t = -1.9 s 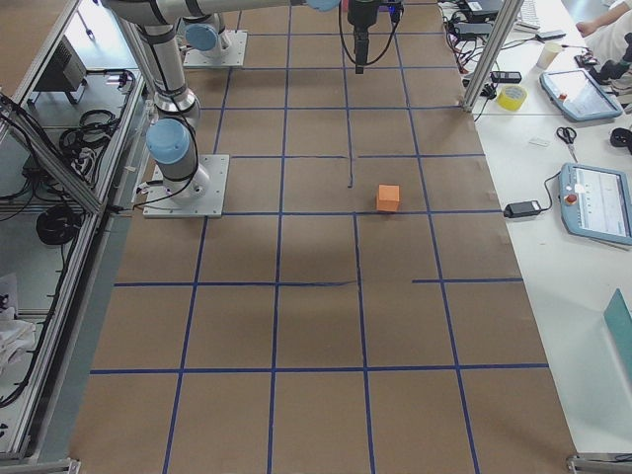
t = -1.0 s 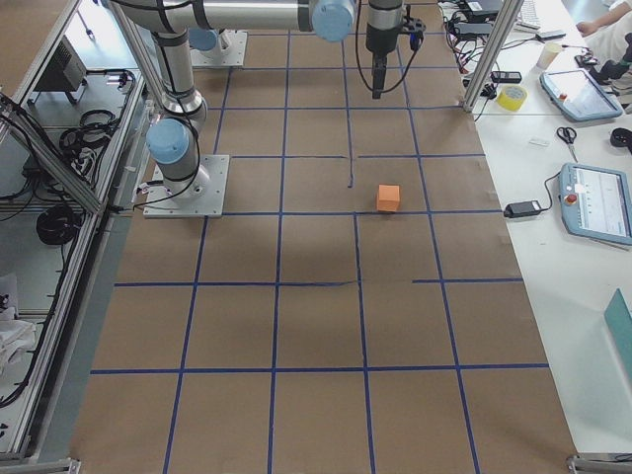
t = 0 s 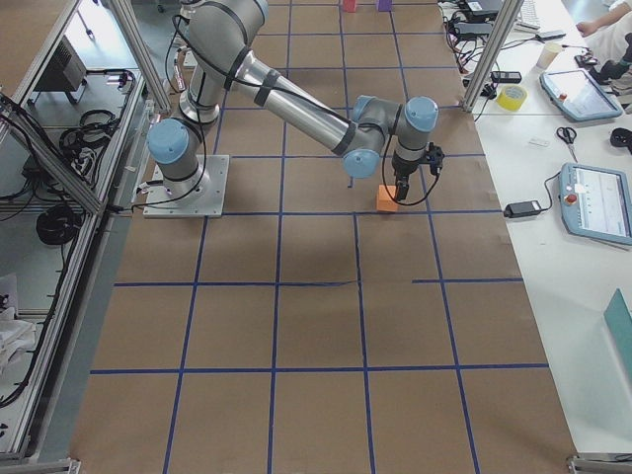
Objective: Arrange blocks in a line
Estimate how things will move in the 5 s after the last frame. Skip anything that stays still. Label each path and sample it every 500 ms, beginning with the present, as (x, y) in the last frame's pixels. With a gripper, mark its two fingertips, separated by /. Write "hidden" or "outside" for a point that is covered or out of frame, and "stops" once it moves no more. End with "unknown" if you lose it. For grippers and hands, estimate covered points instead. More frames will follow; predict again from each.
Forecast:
orange block: (388, 199) (389, 195) (391, 192) (388, 168) (382, 125) (376, 85) (375, 86) (373, 87) (371, 90) stops
robot's right gripper: (397, 177)/(396, 200) (389, 184)/(389, 206) (388, 191)/(389, 206) (394, 166)/(395, 178) (393, 108)/(396, 119) (376, 79)/(377, 88) (375, 75)/(376, 85) (373, 80)/(374, 89) (371, 83)/(373, 93) (371, 84)/(373, 95) (373, 78)/(375, 90)

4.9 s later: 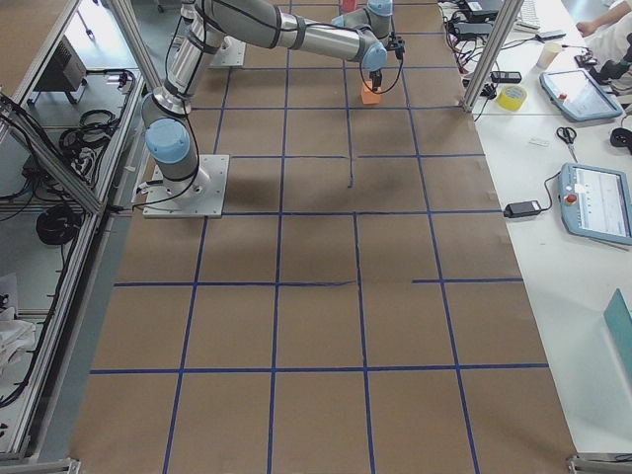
robot's left gripper: outside outside (366, 9)/(369, 21) (373, 50)/(377, 63) (373, 73)/(378, 87) (371, 80)/(375, 95) (370, 84)/(374, 98) (373, 83)/(376, 91) (388, 51)/(392, 58) (389, 22)/(392, 28) (379, 1)/(381, 6)
robot's right gripper: (373, 79)/(375, 91) (381, 77)/(383, 90) (376, 79)/(378, 94) (348, 62)/(350, 77) (343, 66)/(346, 81) (341, 67)/(344, 82) (342, 67)/(344, 82) (346, 65)/(348, 80) stops

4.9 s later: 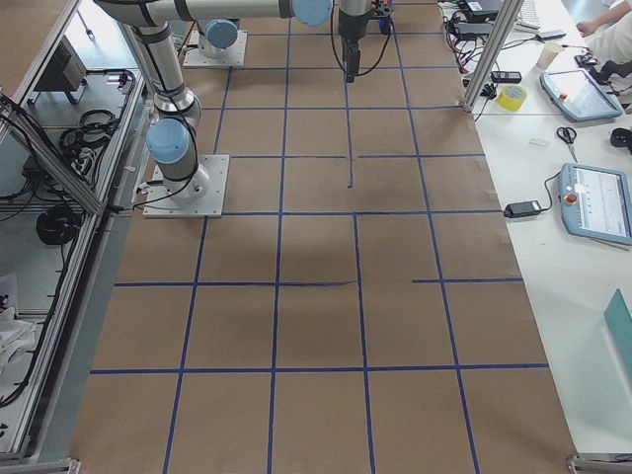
robot's left gripper: (380, 3)/(382, 9) outside outside outside/(371, 3) (369, 2)/(371, 7) (370, 2)/(370, 8) (370, 3)/(370, 8) (369, 3)/(370, 8) (369, 3)/(369, 9) outside/(370, 7) outside

